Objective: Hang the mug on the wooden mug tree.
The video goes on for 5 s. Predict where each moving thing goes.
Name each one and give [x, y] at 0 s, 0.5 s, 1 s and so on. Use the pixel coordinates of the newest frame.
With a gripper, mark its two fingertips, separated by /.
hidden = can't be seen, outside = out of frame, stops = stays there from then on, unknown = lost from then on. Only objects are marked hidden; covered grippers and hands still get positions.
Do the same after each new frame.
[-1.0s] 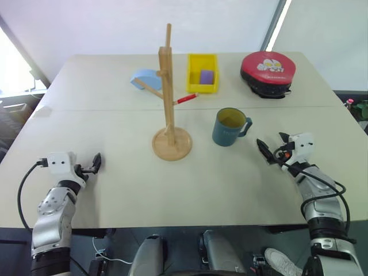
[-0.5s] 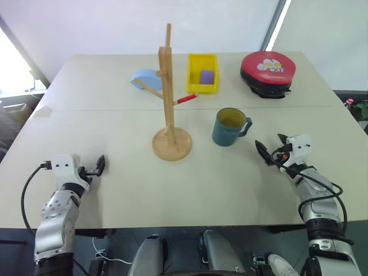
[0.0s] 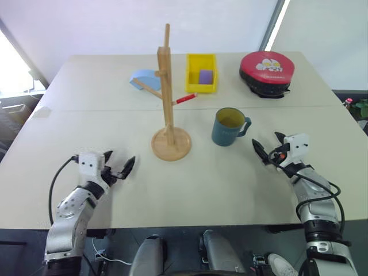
teal mug with yellow interior: [231, 126] [231, 126] [229, 128] [226, 129] [221, 135] [206, 138] [198, 119] [191, 114] [189, 117] [187, 121] [190, 120]
left gripper: [135, 156]/[113, 151] [158, 168]/[140, 154] [164, 170]/[146, 154] [165, 169]/[147, 153] [164, 168]/[145, 152] [157, 164]/[139, 148] [147, 149]/[129, 133] [146, 145]/[128, 129] [148, 139]/[129, 121] stops
right gripper: [252, 139]/[274, 132] [245, 131]/[267, 123] [241, 126]/[257, 119] [238, 124]/[246, 119] [233, 123]/[236, 120] [215, 119]/[216, 115] [206, 99]/[207, 94] [198, 93]/[199, 88] [193, 97]/[194, 92] [189, 102]/[191, 84] [206, 92]/[215, 67]

